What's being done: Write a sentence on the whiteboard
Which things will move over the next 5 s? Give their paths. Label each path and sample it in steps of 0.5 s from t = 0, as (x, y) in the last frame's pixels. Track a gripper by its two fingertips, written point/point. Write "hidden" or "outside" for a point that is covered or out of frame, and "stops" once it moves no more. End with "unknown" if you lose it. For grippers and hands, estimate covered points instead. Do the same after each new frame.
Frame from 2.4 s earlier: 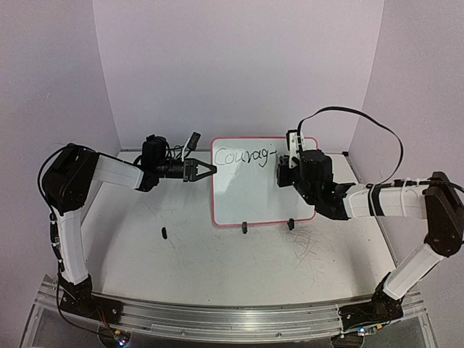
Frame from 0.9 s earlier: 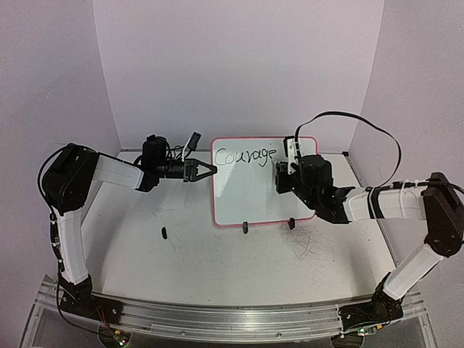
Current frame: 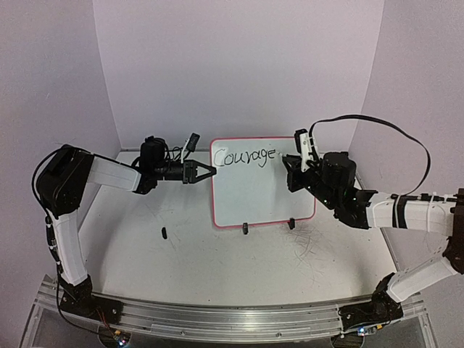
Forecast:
whiteboard marker: (284, 157) (282, 161) (284, 161) (286, 158) (288, 155) (290, 151) (290, 152) (290, 153) (290, 157) (294, 163) (291, 161)
right gripper: (283, 159)/(286, 156) (281, 163)/(283, 159) (283, 163)/(286, 160) (285, 160)/(288, 157) (287, 156)/(291, 153) (290, 153)/(293, 150) (289, 153)/(293, 150) (289, 154)/(293, 152) (290, 159)/(293, 156) (293, 164)/(297, 161) (291, 163)/(294, 160)

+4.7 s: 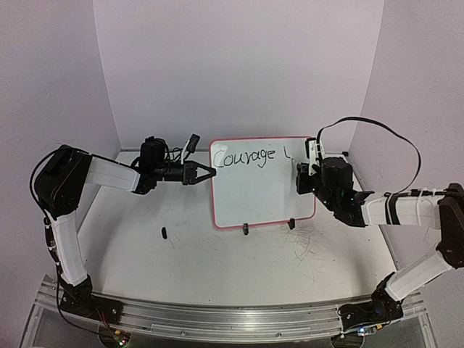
whiteboard marker: (297, 165) (288, 159) (288, 157) (294, 155) (297, 157) (297, 157) (297, 157) (298, 158) (299, 160) (300, 161) (299, 157)
right gripper: (297, 166)/(300, 163) (288, 160)/(291, 158) (287, 158)/(291, 155) (293, 157)/(296, 154) (296, 159)/(299, 156) (297, 158)/(300, 155) (296, 159)/(300, 156) (297, 160)/(300, 157) (299, 161)/(302, 159) (300, 162)/(303, 159) (298, 158)/(302, 156)

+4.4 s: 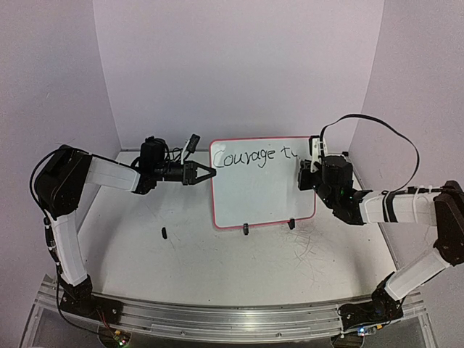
whiteboard marker: (301, 162) (299, 158) (298, 154) (297, 155) (296, 157) (278, 159) (259, 172) (245, 179) (244, 177) (245, 175) (240, 179)
right gripper: (300, 162)/(304, 160) (299, 159)/(302, 157) (297, 156)/(301, 153) (296, 157)/(300, 154) (295, 159)/(299, 156) (278, 161)/(281, 158) (259, 174)/(261, 170) (245, 182)/(248, 177) (244, 180)/(246, 175) (244, 178)/(247, 173) (239, 181)/(242, 177)

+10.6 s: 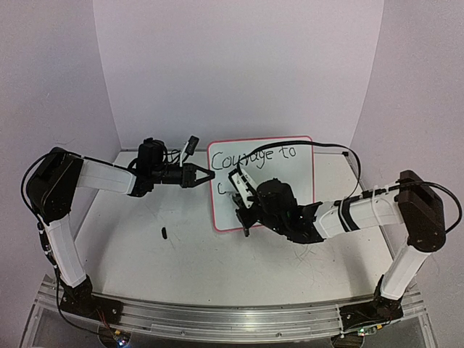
whiteboard marker: (233, 195) (232, 190) (230, 187) (229, 187) (234, 184) (234, 184) (234, 185) (235, 189) (236, 195) (237, 195) (238, 189)
right gripper: (233, 197)/(236, 194) (231, 192)/(234, 189) (228, 189)/(231, 186) (228, 189)/(231, 185) (233, 186)/(236, 182) (233, 186)/(236, 182) (233, 187)/(236, 184) (234, 191)/(237, 188) (235, 197)/(238, 193) (236, 197)/(239, 193) (237, 192)/(240, 188)

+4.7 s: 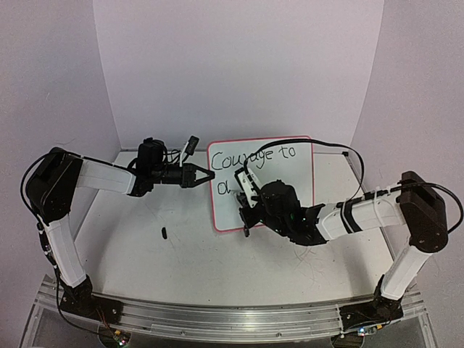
whiteboard marker: (237, 194) (239, 188) (242, 190) (242, 191) (241, 191) (241, 190) (241, 189) stops
right gripper: (236, 196)/(239, 192) (238, 190)/(241, 186) (241, 192)/(244, 188) (241, 193)/(244, 189) (241, 193)/(244, 189) (241, 192)/(244, 188) (241, 191)/(244, 187) stops

